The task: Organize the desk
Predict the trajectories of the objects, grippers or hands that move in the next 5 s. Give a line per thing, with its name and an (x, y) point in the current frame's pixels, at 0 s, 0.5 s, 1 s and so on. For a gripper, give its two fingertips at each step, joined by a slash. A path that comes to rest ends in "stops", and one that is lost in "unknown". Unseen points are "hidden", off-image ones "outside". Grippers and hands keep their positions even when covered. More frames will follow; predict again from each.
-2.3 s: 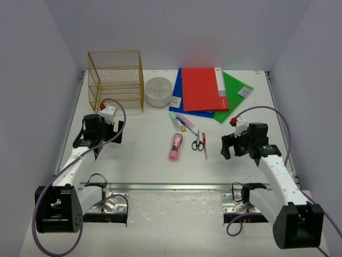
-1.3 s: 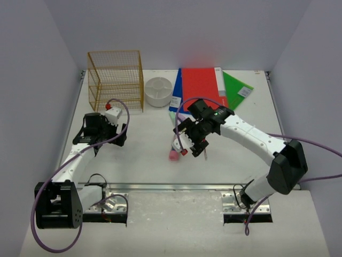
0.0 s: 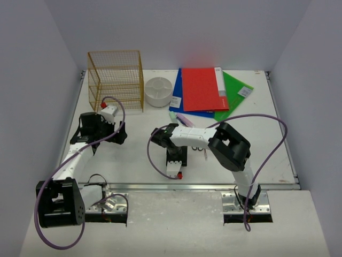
pink-capped tube of pens: hidden hidden (162, 78) (157, 78) (157, 74) (158, 83) (158, 86) stops
robot's left gripper: (111, 130)/(126, 137) (110, 130)/(125, 136) (110, 123)/(125, 128) (111, 121)/(126, 127) (110, 120)/(126, 125) (110, 120)/(125, 125) (110, 120)/(125, 125) (107, 117)/(123, 122) (107, 120)/(123, 125) stops
robot's right gripper: (183, 155)/(176, 155) (152, 138)/(146, 133) (160, 74)/(165, 69) (150, 64)/(156, 61) (151, 66)/(157, 63) (151, 76)/(158, 72) (150, 69)/(162, 59) (179, 111)/(182, 107) (183, 118)/(186, 114) (180, 118)/(184, 114) (181, 117)/(182, 115)

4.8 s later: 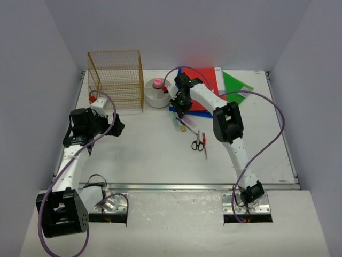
purple highlighter: (186, 120) (184, 109) (165, 78) (162, 86) (161, 92) (159, 98) stops
green highlighter: (175, 121) (175, 121) (175, 121) (175, 121) (175, 121) (175, 121) (175, 121) (175, 121) (176, 123) (181, 129) (175, 147)
robot's right gripper: (181, 117)/(182, 115) (179, 106)/(181, 105) (162, 75)/(165, 74) (159, 81)/(161, 79) (157, 85)/(160, 84) (161, 90)/(166, 86) (172, 124)/(178, 122) (167, 114)/(172, 112) (169, 115)/(172, 114) (176, 127)/(178, 125) (167, 147)/(168, 144)

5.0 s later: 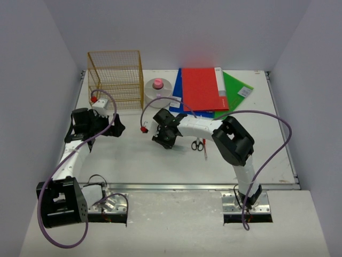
green highlighter: (175, 147) (176, 150) (173, 147) (164, 86) (163, 84) (162, 90) (162, 92) (162, 95) stops
red pen: (205, 146) (205, 146) (205, 146) (205, 146) (205, 146) (205, 146) (205, 146) (205, 146) (205, 146) (206, 145) (216, 147)
robot's left gripper: (109, 124)/(124, 128) (108, 124)/(124, 128) (108, 123)/(124, 128) (107, 121)/(123, 126) (107, 121)/(122, 125) (106, 122)/(122, 126) (106, 122)/(122, 126) (104, 112)/(120, 117) (108, 107)/(125, 114) (107, 112)/(124, 119) (107, 113)/(124, 120)
robot's right gripper: (166, 147)/(167, 144) (169, 152)/(170, 145) (167, 147)/(167, 145) (161, 81)/(163, 79) (162, 80)/(165, 79) (161, 83)/(164, 82) (159, 90)/(168, 86) (198, 124)/(202, 122) (206, 145)/(209, 144) (199, 135)/(202, 134) (200, 135)/(204, 135)

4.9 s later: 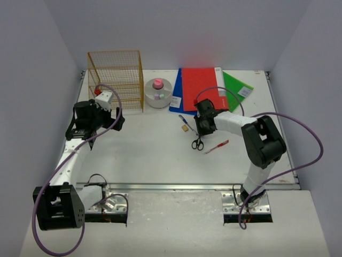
red pen: (216, 147) (216, 147) (217, 145) (217, 140) (204, 99) (171, 56) (167, 73) (165, 86) (168, 87) (170, 89) (181, 96)
robot's right gripper: (200, 135)/(203, 134) (208, 134)/(219, 133) (217, 145)/(228, 150) (219, 141)/(219, 141) (207, 83)/(207, 83) (171, 53)/(171, 53) (167, 72)/(167, 72) (167, 89)/(176, 83) (188, 100)/(190, 99) (186, 115)/(188, 114) (182, 120)/(185, 118)

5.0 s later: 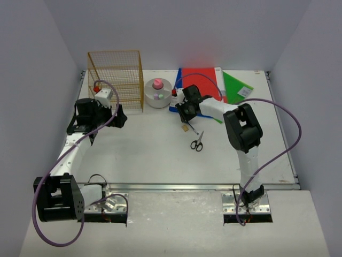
blue pen: (189, 125) (186, 121) (174, 104) (167, 108) (163, 111) (149, 90) (143, 79) (139, 72) (137, 68) (144, 76) (148, 80)
robot's left gripper: (110, 114)/(126, 119) (112, 111)/(128, 116) (135, 97)/(144, 107) (153, 96)/(157, 102) (156, 97)/(157, 98) (150, 81)/(150, 81) (135, 71)/(136, 71) (137, 67)/(138, 67) (135, 58)/(136, 59) (145, 70)/(145, 70) (149, 73)/(150, 73)
robot's right gripper: (182, 120)/(185, 118) (185, 119)/(185, 119) (170, 94)/(170, 94) (160, 102)/(160, 102) (158, 104)/(158, 104) (161, 105)/(166, 96) (182, 102)/(190, 97) (189, 108)/(197, 103) (189, 108)/(197, 103) (189, 110)/(197, 105) (189, 112)/(197, 108)

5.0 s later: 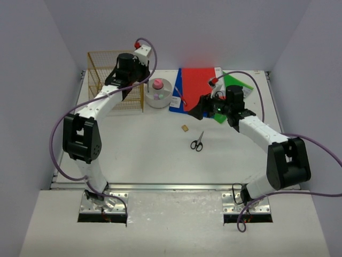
red pen: (181, 96) (181, 96) (181, 96) hidden hidden (182, 100) (193, 93) (187, 126) (184, 130) hidden hidden
blue pen: (148, 80) (151, 93) (153, 98) stops
robot's left gripper: (149, 72)/(149, 72) (152, 86)/(152, 86) (145, 86)/(153, 91) (143, 67)/(154, 73) (133, 67)/(148, 75) (133, 73)/(148, 81) (148, 85)/(155, 101) (183, 128)/(178, 142) (194, 139)/(188, 147) (193, 140)/(189, 145) (191, 141)/(188, 146)
robot's right gripper: (189, 112)/(197, 108) (189, 108)/(198, 105) (189, 100)/(198, 98) (185, 93)/(193, 91) (178, 103)/(185, 99) (184, 102)/(184, 102) (197, 92)/(197, 92) (189, 127)/(189, 127) (184, 133)/(184, 133) stops

